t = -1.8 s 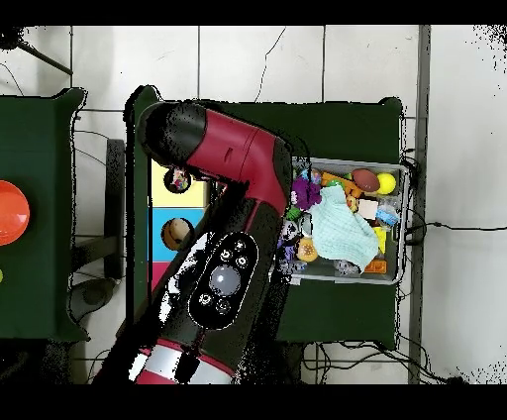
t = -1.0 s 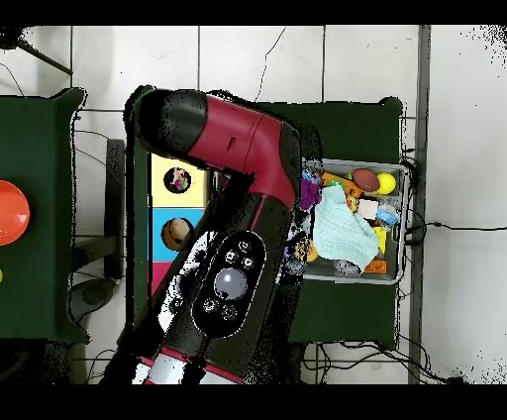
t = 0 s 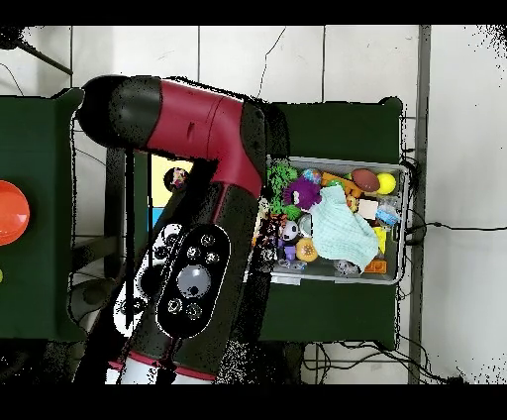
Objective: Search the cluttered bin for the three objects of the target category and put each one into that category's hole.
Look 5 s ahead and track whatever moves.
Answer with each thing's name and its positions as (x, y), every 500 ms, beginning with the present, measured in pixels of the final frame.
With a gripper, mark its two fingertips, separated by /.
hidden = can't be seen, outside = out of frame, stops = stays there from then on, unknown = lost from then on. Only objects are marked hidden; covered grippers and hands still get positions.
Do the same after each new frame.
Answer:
gripper: (199, 136)/(199, 136) (188, 137)/(188, 137) (178, 142)/(178, 142) (173, 157)/(173, 157) (182, 169)/(182, 169) (198, 161)/(198, 161) (197, 159)/(197, 159) (192, 162)/(192, 162) (191, 169)/(191, 169) stops

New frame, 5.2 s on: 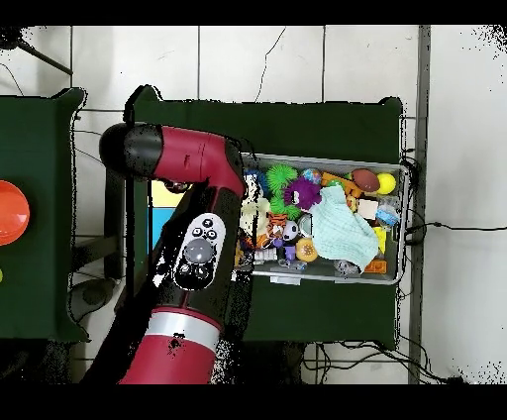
gripper: (190, 167)/(190, 167) (178, 166)/(178, 166) (177, 168)/(177, 168) (187, 171)/(187, 171) (194, 175)/(194, 175) (192, 178)/(192, 178) (181, 187)/(181, 187) (176, 195)/(176, 195) (177, 192)/(177, 192) stops

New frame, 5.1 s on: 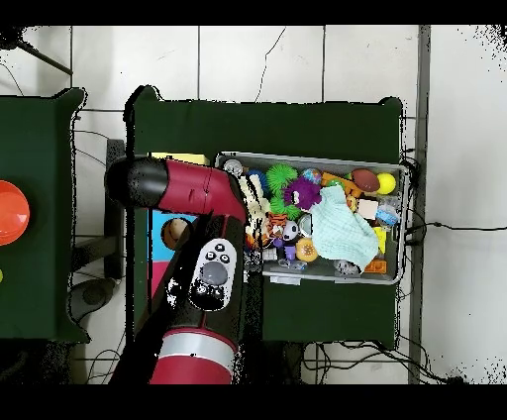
gripper: (180, 192)/(180, 192) (183, 187)/(183, 187) (186, 181)/(186, 181) (186, 180)/(186, 180) (186, 181)/(186, 181) (180, 182)/(180, 182) (176, 178)/(176, 178) stops

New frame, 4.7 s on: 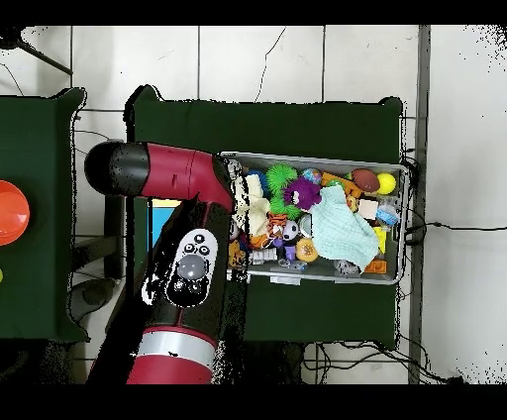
gripper: (175, 176)/(175, 176) (175, 176)/(175, 176) (176, 175)/(176, 175) (180, 172)/(181, 174) (179, 164)/(186, 180) (183, 165)/(191, 181) (181, 172)/(188, 188) (176, 182)/(176, 182) (172, 179)/(172, 179) (176, 179)/(176, 179) (181, 180)/(181, 180)

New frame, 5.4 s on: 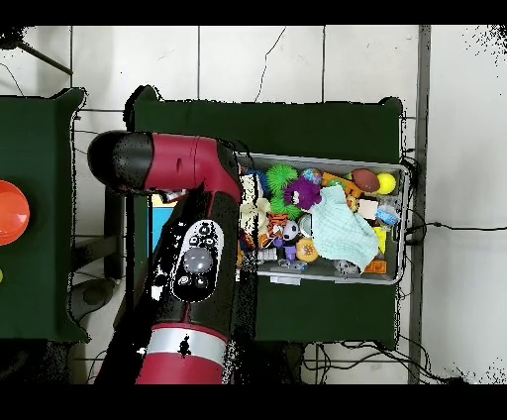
gripper: (185, 184)/(185, 184) (188, 184)/(188, 184) (186, 184)/(186, 184) (179, 183)/(179, 183) (181, 178)/(181, 178) (184, 177)/(184, 177) (184, 177)/(184, 177) (182, 176)/(182, 176) (173, 175)/(173, 175) (165, 169)/(165, 169) (162, 165)/(162, 165)

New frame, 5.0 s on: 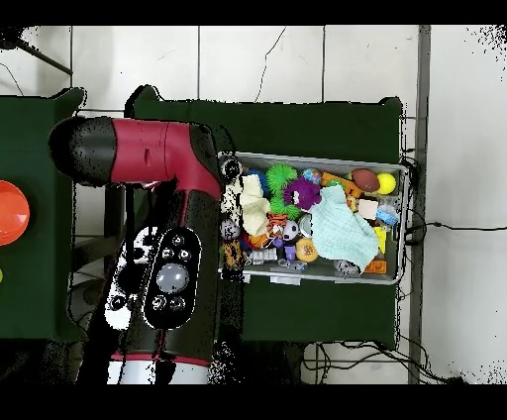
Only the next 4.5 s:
gripper: (162, 165)/(162, 165) (165, 163)/(167, 166) (169, 155)/(177, 172) (169, 145)/(178, 161) (188, 135)/(197, 152) (198, 129)/(207, 145) (207, 120)/(216, 136) (217, 119)/(226, 136) (223, 123)/(233, 140) (235, 119)/(247, 138)

